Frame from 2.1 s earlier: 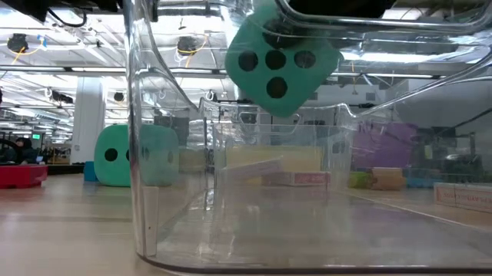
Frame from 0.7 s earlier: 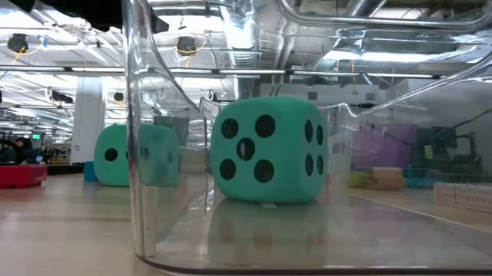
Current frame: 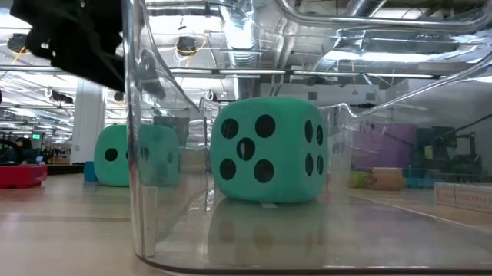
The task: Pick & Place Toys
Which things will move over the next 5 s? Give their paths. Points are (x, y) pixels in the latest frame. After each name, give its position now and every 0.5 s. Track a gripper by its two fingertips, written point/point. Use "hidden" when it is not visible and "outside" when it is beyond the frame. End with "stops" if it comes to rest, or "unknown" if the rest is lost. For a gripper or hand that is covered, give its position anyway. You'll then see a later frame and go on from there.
robot's left gripper: (159, 96)/(127, 91) (161, 114)/(132, 106) (167, 136)/(141, 133) (162, 125)/(130, 116) (158, 129)/(127, 122) (153, 127)/(134, 120) (149, 127)/(138, 120) (146, 130)/(141, 122) (146, 134)/(139, 129) (144, 126)/(132, 120) (144, 125)/(130, 118)

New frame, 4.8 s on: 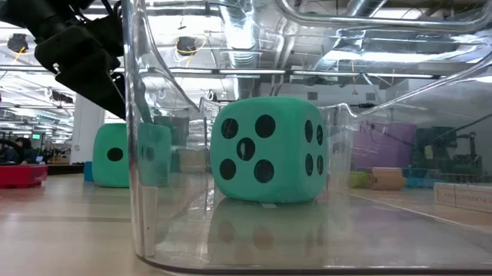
green foam die: (132, 155) (132, 155) (133, 155) (134, 155) (133, 147) (128, 126) (88, 25) (150, 0) (258, 0) (268, 8) (278, 17)
robot's left gripper: (143, 126)/(129, 118) (144, 130)/(131, 125) (143, 143)/(129, 137) (143, 147)/(129, 141) (146, 144)/(131, 138) (143, 124)/(113, 101) (122, 35)/outside outside outside (294, 13)/outside (286, 21)/outside

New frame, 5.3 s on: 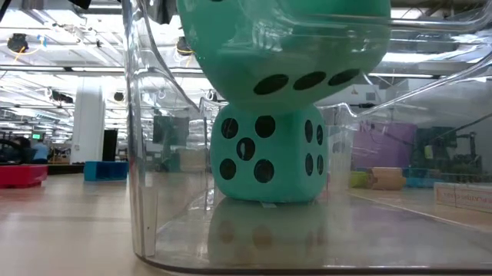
green foam die: (284, 21) (286, 17) (359, 77) (407, 128) (407, 136) stops
robot's left gripper: (282, 27)/outside (283, 27)/outside (285, 23)/outside (286, 21)/outside outside (157, 33)/outside (138, 103)/(139, 102) (113, 145)/(129, 154) (110, 156)/(123, 166) (101, 171)/(114, 181) (98, 174)/(111, 183)

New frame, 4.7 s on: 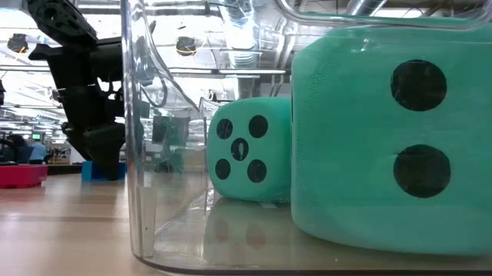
blue toy block: (104, 171) (105, 171) (106, 171) (111, 167) (135, 148) (168, 138) (162, 174) stops
robot's left gripper: (100, 172)/(113, 182) (98, 175)/(110, 182) (101, 176)/(110, 182) (112, 174)/(120, 179) (148, 142)/(154, 140) (187, 86)/(190, 81) (184, 88)/(186, 85) (170, 103)/(172, 99) (141, 138)/(131, 134) (149, 137)/(140, 131) (161, 153)/(168, 151)

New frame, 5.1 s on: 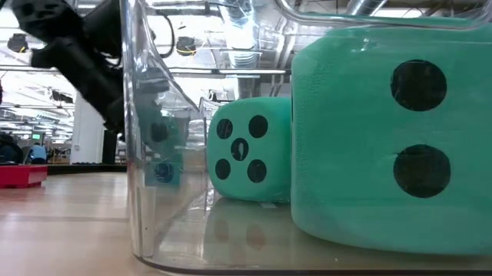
blue toy block: (162, 174) (162, 174) (162, 174) (162, 174) (162, 174) (162, 174) (162, 174) (163, 172) (163, 169) (166, 160) (188, 96)
robot's left gripper: (163, 156)/(170, 156) (158, 156)/(161, 152) (152, 160)/(154, 152) (152, 160)/(153, 154) (149, 174)/(149, 173) (152, 177)/(152, 179) (155, 176)/(156, 177) (156, 176)/(156, 177) (158, 175)/(158, 176) (162, 169)/(161, 169) (182, 109)/(184, 99)

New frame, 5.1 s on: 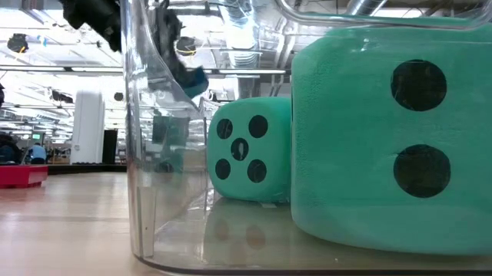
blue toy block: (192, 83) (222, 81) (241, 80) hidden hidden hidden hidden hidden hidden hidden hidden
robot's left gripper: (189, 96)/(192, 84) (219, 77)/(223, 63) (254, 99)/(261, 90) (249, 134)/(255, 127) (252, 134)/(258, 129) (254, 132)/(261, 127) (253, 133)/(261, 128) (253, 132)/(261, 126) (227, 94)/(229, 83) (172, 37)/(152, 8) (136, 17)/outside

